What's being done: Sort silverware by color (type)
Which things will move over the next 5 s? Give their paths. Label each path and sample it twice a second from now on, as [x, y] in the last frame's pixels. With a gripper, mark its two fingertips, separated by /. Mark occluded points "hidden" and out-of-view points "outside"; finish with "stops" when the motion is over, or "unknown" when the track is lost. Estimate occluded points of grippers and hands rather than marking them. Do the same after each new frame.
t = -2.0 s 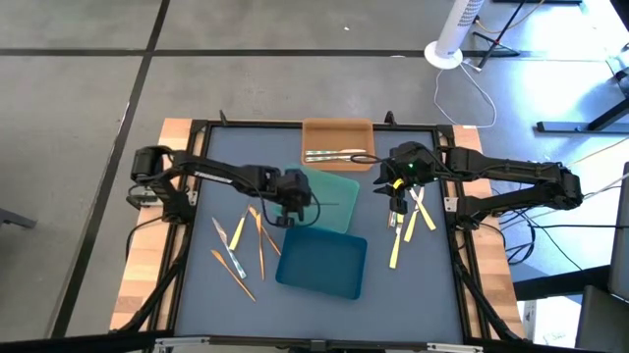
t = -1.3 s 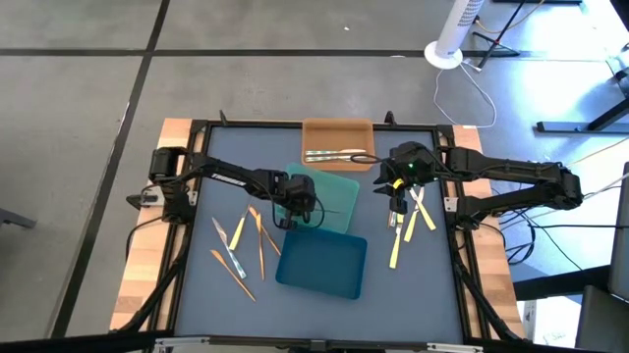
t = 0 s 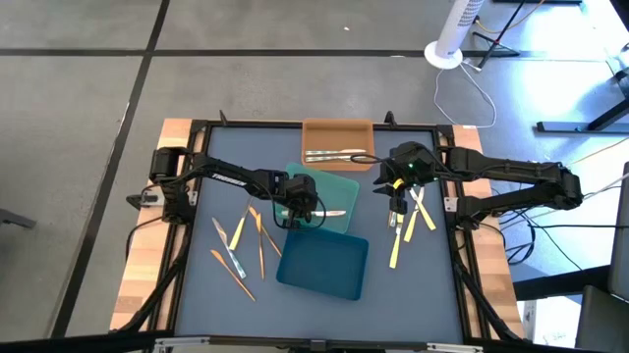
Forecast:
robot's left gripper: [310, 206]/[308, 212] [310, 205]/[308, 211] [312, 194]/[311, 200] [310, 179]/[310, 186] [307, 177]/[307, 184] stops
robot's right gripper: [374, 191]/[374, 185] [375, 210]/[374, 203] [386, 243]/[383, 236] [397, 253]/[392, 248] [401, 248]/[396, 243] [401, 248]/[395, 244] [400, 245]/[395, 241] [400, 245]/[395, 241] [399, 245]/[397, 243] [399, 245]/[397, 244] [392, 248]/[391, 247]

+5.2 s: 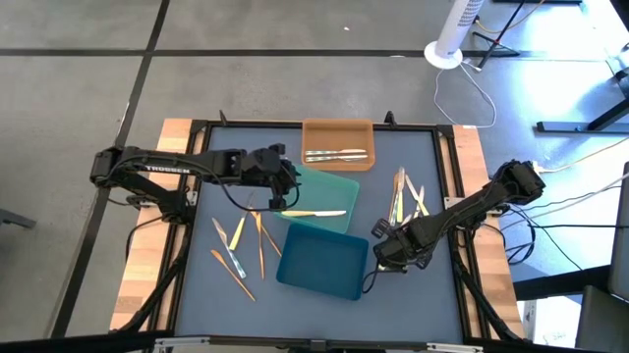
yellow-handled knife: [395, 238] [386, 236] [370, 221] [347, 195] [333, 187] [327, 196] stops
robot's left gripper: [301, 176]/[301, 184] [292, 176]/[292, 184] [278, 181]/[278, 188] [266, 184]/[267, 191] [265, 185]/[267, 191] [265, 184]/[267, 191] [260, 186]/[262, 192] [246, 191]/[250, 196] [238, 204]/[242, 210] [234, 215]/[239, 219] [232, 231]/[237, 235]
robot's right gripper: [394, 246]/[392, 245] [385, 249]/[384, 247] [363, 230]/[362, 228] [335, 195]/[335, 192] [317, 189]/[317, 187] [316, 199]/[316, 197] [317, 201]/[317, 199] [317, 198]/[317, 196] [318, 200]/[318, 199] stops

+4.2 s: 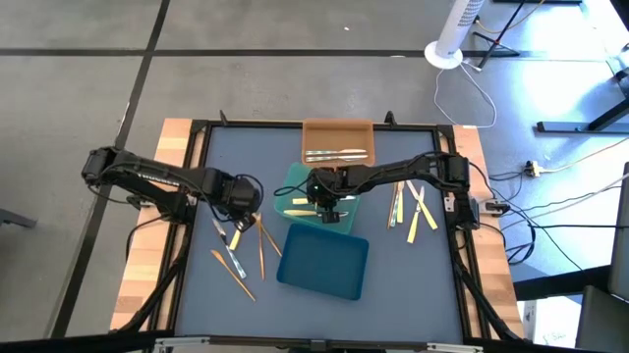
robot's left gripper: [235, 208]/[240, 213] [236, 220]/[241, 225] [228, 239]/[234, 243] [236, 235]/[241, 238] [235, 229]/[241, 232] [234, 221]/[240, 224] stops

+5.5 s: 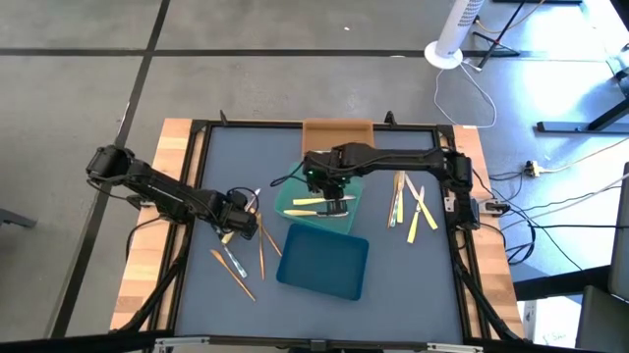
yellow-handled knife: [242, 216] [247, 200] [252, 183] [261, 171] [281, 172] [301, 172] [307, 184] [311, 199] [310, 202] [310, 202] [316, 203]
robot's left gripper: [239, 220]/[241, 222] [241, 214]/[243, 216] [245, 200]/[247, 201] [260, 172]/[262, 174] [288, 160]/[290, 163] [297, 171]/[298, 173] [315, 188]/[315, 191] [317, 201]/[317, 203] stops
robot's right gripper: [327, 194]/[326, 187] [345, 185]/[345, 177] [366, 174]/[366, 166] [378, 174]/[378, 165] [394, 176]/[395, 168] [407, 170]/[409, 162] [407, 170]/[409, 163] [404, 176]/[405, 168] stops

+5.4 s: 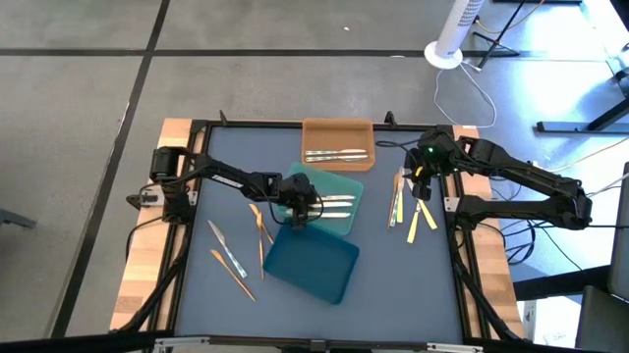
robot's left gripper: [314, 205]/[314, 208] [314, 205]/[314, 208] [318, 201]/[318, 209] [319, 200]/[320, 209] [333, 194]/[334, 202] stops
robot's right gripper: [403, 176]/[404, 168] [403, 176]/[404, 168] [403, 175]/[404, 168] [403, 175]/[404, 168] [402, 175]/[404, 168] [411, 182]/[414, 176] [414, 180]/[419, 175] [417, 190]/[422, 185] [423, 208]/[428, 203] [423, 206]/[428, 202] [426, 211]/[431, 206]

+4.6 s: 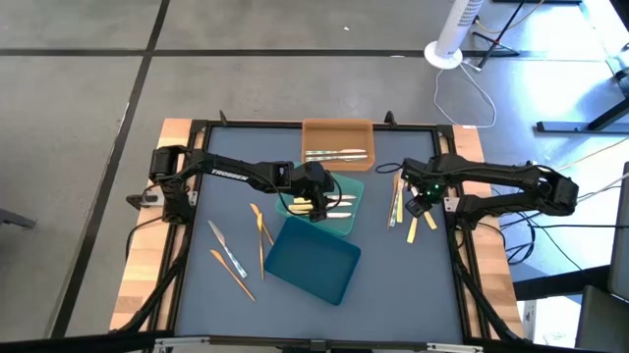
yellow-handled knife: [420, 202] [420, 202] [420, 201] [419, 200] [418, 198] [417, 196] [409, 183] [399, 166] [380, 158] [360, 150] [345, 144]
robot's left gripper: [334, 192]/[334, 201] [333, 192]/[334, 201] [334, 192]/[334, 201] [333, 192]/[334, 201] [333, 192]/[334, 201] [327, 187]/[328, 196] [307, 182]/[308, 191] [285, 186]/[287, 195] [268, 200]/[271, 208] [265, 212]/[268, 220] [262, 221]/[266, 229]
robot's right gripper: [423, 207]/[428, 202] [425, 212]/[430, 207] [420, 210]/[425, 206] [421, 209]/[424, 206] [422, 208]/[423, 207] [422, 204]/[423, 203] [421, 191]/[422, 190] [406, 173]/[407, 171] [387, 157]/[388, 155] [368, 153]/[369, 151] [354, 148]/[354, 146]

